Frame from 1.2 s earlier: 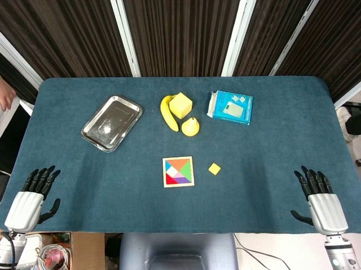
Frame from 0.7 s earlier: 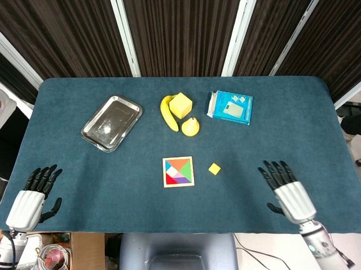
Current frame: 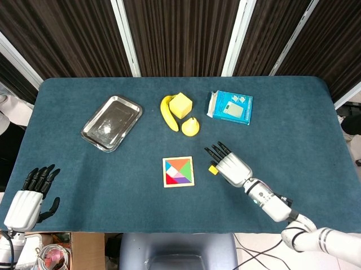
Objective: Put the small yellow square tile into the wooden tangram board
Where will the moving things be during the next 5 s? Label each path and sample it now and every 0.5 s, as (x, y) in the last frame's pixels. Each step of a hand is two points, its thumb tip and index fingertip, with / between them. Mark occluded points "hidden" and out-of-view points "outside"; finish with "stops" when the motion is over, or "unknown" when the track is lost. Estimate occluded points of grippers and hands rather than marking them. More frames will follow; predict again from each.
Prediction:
small yellow square tile: (214, 169) (214, 169) (214, 169) (214, 169) (208, 169) (181, 170) (172, 170) stops
right robot hand: (211, 162)/(205, 148) (206, 161)/(199, 148) (207, 160)/(201, 147) (206, 159)/(200, 146) (201, 159)/(195, 145) (176, 158)/(169, 143) (164, 160)/(158, 146) stops

